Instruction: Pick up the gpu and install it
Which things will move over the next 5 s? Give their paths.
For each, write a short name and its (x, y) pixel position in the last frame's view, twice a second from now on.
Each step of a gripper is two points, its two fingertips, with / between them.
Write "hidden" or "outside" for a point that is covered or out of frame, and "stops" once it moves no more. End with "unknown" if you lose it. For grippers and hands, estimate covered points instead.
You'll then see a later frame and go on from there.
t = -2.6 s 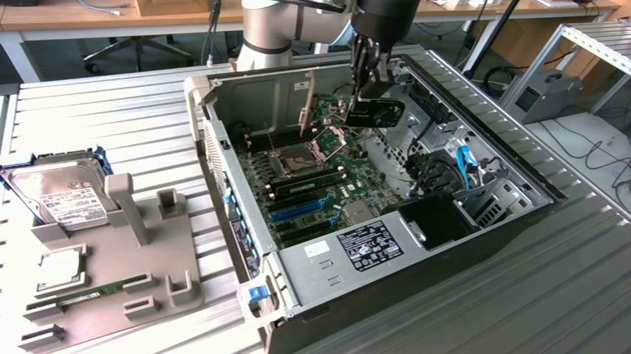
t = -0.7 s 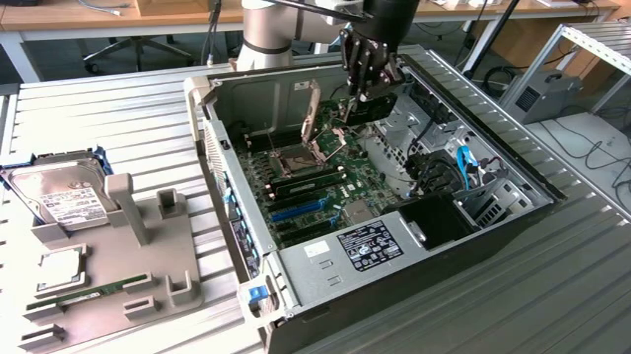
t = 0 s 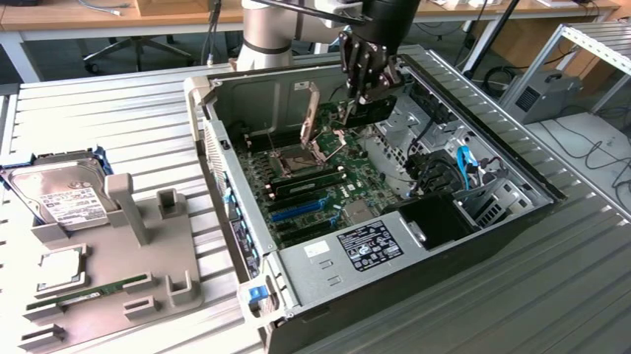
graphics card: (349, 113) (349, 114) (349, 114) (348, 115) (348, 116) (347, 117) (347, 119) (346, 120) (345, 122) stops
gripper: (353, 103)/(358, 110) (352, 104)/(357, 110) (352, 104)/(357, 111) (352, 105)/(357, 112) (352, 106)/(357, 112) (351, 106)/(357, 113) (351, 108)/(356, 114) (350, 109)/(355, 116) (348, 111)/(353, 118) stops

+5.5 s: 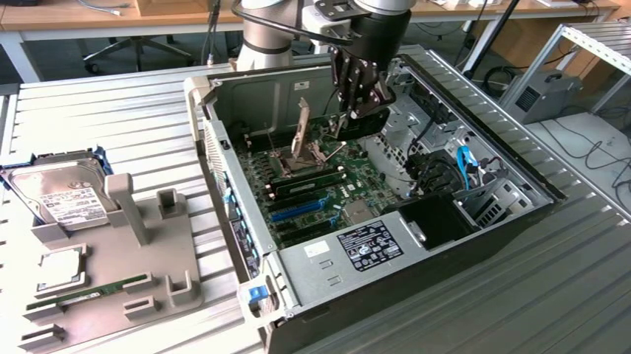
graphics card: (342, 127) (341, 128) (340, 130) (339, 132) (339, 133) (338, 135) (338, 137) (337, 138) stops
gripper: (344, 117)/(350, 124) (344, 118)/(349, 125) (343, 119)/(348, 126) (342, 121)/(347, 128) (342, 123)/(347, 130) (341, 124)/(347, 131) (341, 125)/(346, 133) (340, 127)/(345, 134) stops

